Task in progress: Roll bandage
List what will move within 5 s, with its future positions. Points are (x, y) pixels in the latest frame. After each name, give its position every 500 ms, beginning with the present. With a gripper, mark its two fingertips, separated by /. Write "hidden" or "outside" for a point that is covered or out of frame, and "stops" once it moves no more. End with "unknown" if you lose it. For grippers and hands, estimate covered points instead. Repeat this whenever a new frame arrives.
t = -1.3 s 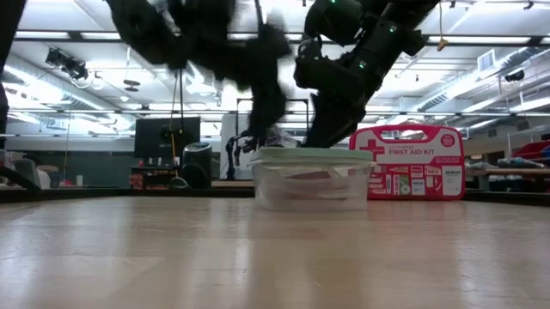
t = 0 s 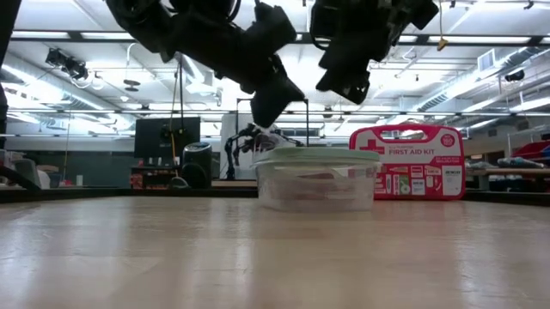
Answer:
robot's left gripper: (303, 96)/(303, 96) (310, 97)/(310, 97) (308, 100)/(308, 100) (305, 135)/(305, 135) (304, 139)/(304, 139) (304, 140)/(304, 140) (291, 156)/(291, 156) (289, 159)/(289, 159) (289, 160)/(289, 160) (292, 155)/(292, 155) (289, 159)/(289, 159)
robot's right gripper: (321, 69)/(319, 89) (337, 20)/(327, 53) (330, 13)/(323, 45) (325, 45)/(324, 73) (311, 41)/(311, 67) (297, 38)/(294, 63) (314, 4)/(309, 28) (319, 30)/(316, 54) (324, 55)/(323, 78) (321, 77)/(323, 101) outside

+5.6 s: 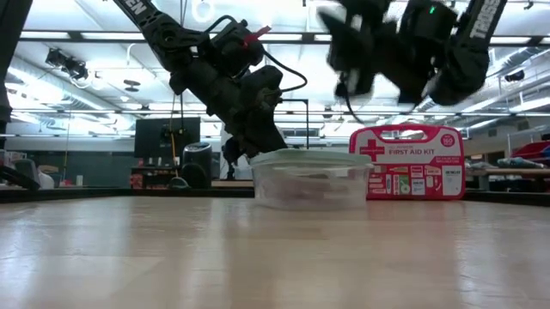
clear plastic container with green lid: (310, 179) (316, 179) (317, 179) (321, 179) (321, 178) (325, 176) stops
robot's right gripper: outside/(319, 15) (309, 57)/(308, 81) (304, 17)/(301, 40) (307, 3)/(302, 25) (309, 27)/(304, 46) (308, 43)/(304, 60) (310, 49)/(306, 66) (297, 95)/(296, 113) (293, 50)/(290, 67) (301, 35)/(297, 53) (319, 77)/(319, 97)

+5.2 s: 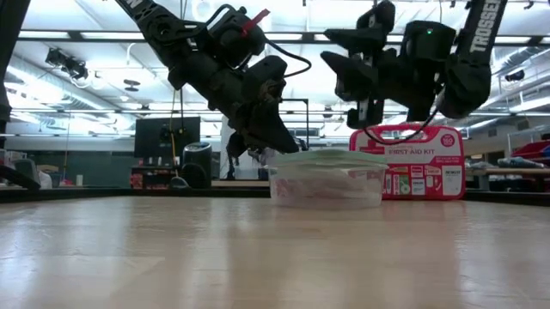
clear plastic container with green lid: (327, 179) (325, 179) (319, 179) (318, 179) (318, 179) (318, 179) (318, 179) (318, 179) (307, 178) (314, 176) (314, 176)
robot's left gripper: (297, 152)/(297, 152) (296, 153)/(297, 153) (297, 153)/(297, 152) (295, 154)/(295, 154) (298, 137)/(298, 137) (295, 90)/(295, 90) (306, 122)/(306, 122) (294, 161)/(294, 162) (278, 167)/(278, 167) (295, 119)/(295, 119) (267, 110)/(267, 110)
robot's right gripper: (326, 32)/(323, 52) (323, 39)/(321, 60) (329, 19)/(325, 40) (325, 20)/(320, 41) outside/(326, 17) (330, 2)/(316, 25) outside/(341, 11) outside/(331, 10) (317, 42)/(315, 67) (327, 13)/(326, 43) outside/(302, 12)

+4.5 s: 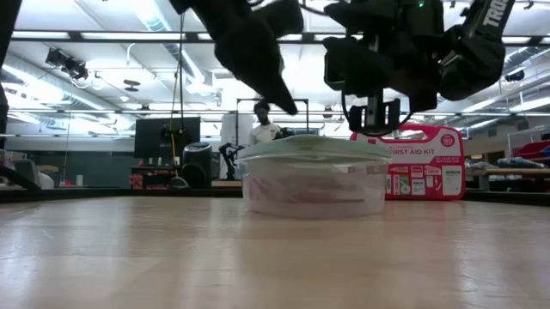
robot's left gripper: (295, 119)/(295, 119) (267, 110)/(267, 110) (241, 144)/(241, 144) (239, 151)/(239, 151) (243, 138)/(243, 138) (272, 109)/(272, 109) (282, 150)/(282, 149) (275, 158)/(275, 158) (274, 159)/(274, 159) stops
robot's right gripper: (327, 13)/(326, 43) outside/(302, 12) outside/(286, 26) (289, 59)/(295, 88) (301, 70)/(303, 96) outside (288, 6)/(291, 40) outside/(279, 21) outside (288, 13)/(284, 43) outside

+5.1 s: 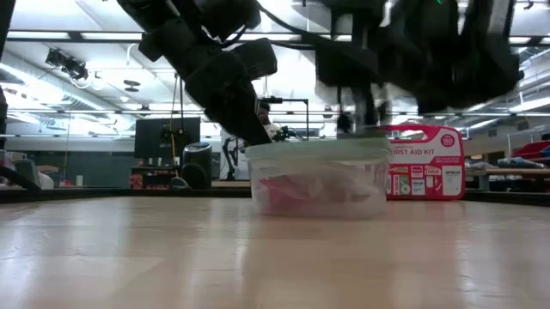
robot's left gripper: (271, 162)/(271, 162) (271, 159)/(271, 159) (271, 158)/(271, 158) (276, 151)/(276, 151) (267, 137)/(267, 137) (254, 148)/(254, 148) (252, 143)/(252, 143) (267, 120)/(267, 120) (265, 143)/(265, 143) (261, 151)/(261, 151) (259, 150)/(259, 150)
robot's right gripper: outside/(292, 24) outside (318, 32)/(315, 60) (324, 55)/(322, 79) (370, 8)/(373, 35) (351, 79)/(357, 107) (312, 81)/(313, 104) (324, 37)/(323, 58) (347, 23)/(350, 51) (358, 59)/(370, 92) (323, 63)/(331, 96)

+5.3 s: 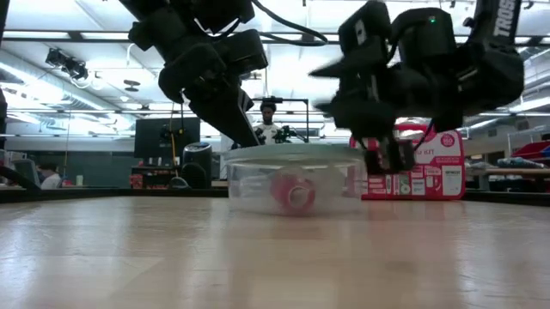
clear plastic container with green lid: (295, 179) (287, 179) (288, 179) (288, 179) (288, 179) (288, 179) (289, 179) (288, 179) (289, 179) (288, 179) (274, 179)
robot's left gripper: (257, 151)/(257, 151) (258, 153)/(258, 153) (276, 138)/(276, 138) (269, 141)/(269, 141) (262, 152)/(262, 152) (259, 154)/(259, 154) (251, 160)/(251, 160) stops
robot's right gripper: (311, 81)/(317, 110) (313, 15)/(309, 38) (312, 38)/(309, 59) (312, 24)/(308, 44) (308, 32)/(305, 53) (288, 82)/(285, 103) (288, 36)/(283, 58) (302, 17)/(296, 37) (302, 67)/(300, 89) (305, 91)/(307, 113) outside/(315, 16)

